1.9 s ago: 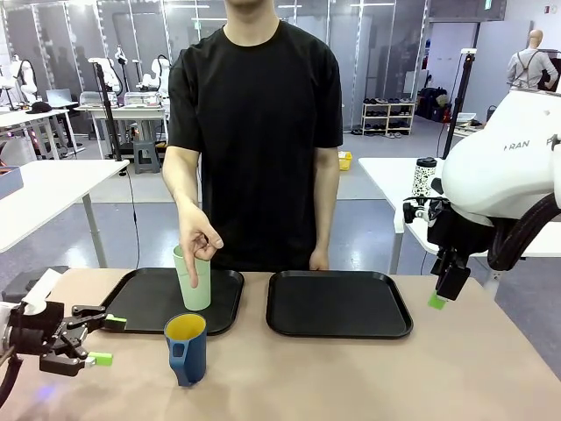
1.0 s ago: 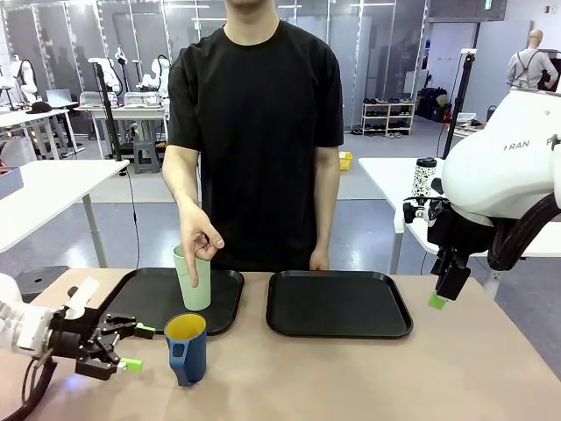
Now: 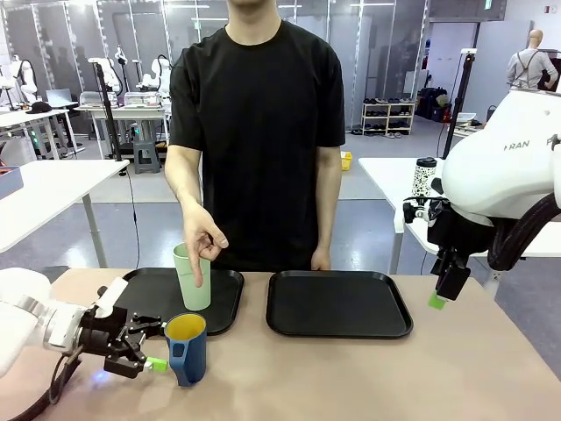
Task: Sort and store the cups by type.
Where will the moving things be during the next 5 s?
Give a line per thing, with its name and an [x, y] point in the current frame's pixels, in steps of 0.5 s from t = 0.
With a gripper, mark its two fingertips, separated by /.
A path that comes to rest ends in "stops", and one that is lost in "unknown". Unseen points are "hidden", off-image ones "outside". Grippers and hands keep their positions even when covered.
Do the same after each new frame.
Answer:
blue mug with yellow interior: [186, 348] [186, 348] [186, 348] [188, 347] [190, 345] [190, 345] [193, 337] [194, 333] [204, 331] [247, 322] [282, 312]
robot's left gripper: [167, 368]/[179, 336] [175, 367]/[186, 335] [182, 371]/[194, 339] [190, 372]/[202, 340] [199, 366]/[210, 337] [202, 364]/[212, 338] [209, 357]/[218, 330] [208, 350]/[217, 322] [212, 352]/[221, 325] [258, 341]/[263, 315] [322, 328]/[323, 302]

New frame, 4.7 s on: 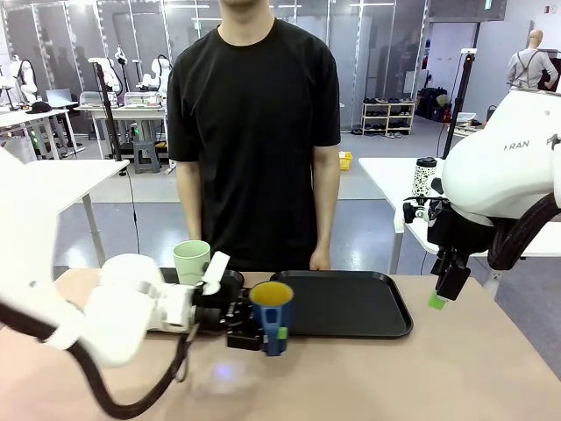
blue mug with yellow interior: [272, 317] [289, 309] [305, 300] [316, 294] [318, 290] [320, 287] [320, 294] [318, 301] stops
robot's left gripper: [287, 337]/[290, 309] [331, 320]/[330, 296] [335, 310]/[331, 288] [335, 311]/[330, 288] [339, 299]/[331, 278] [340, 296]/[331, 275] [341, 307]/[331, 286] [335, 312]/[325, 292] [334, 312]/[324, 293] [333, 313]/[322, 293] [332, 314]/[319, 292]

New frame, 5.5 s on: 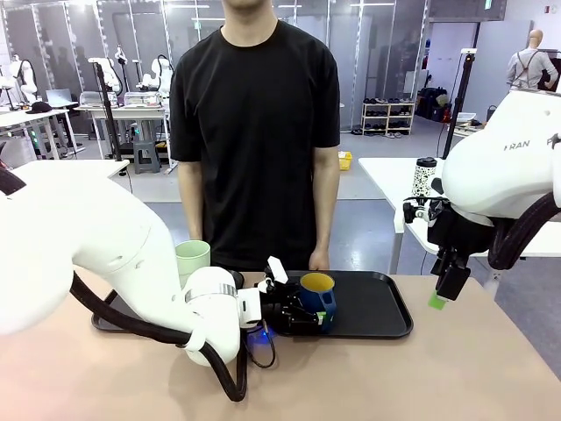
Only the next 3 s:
robot's left gripper: [332, 316]/[319, 293] [325, 317]/[311, 293] [316, 315]/[302, 291] [308, 319]/[293, 293] [304, 327]/[288, 300] stops

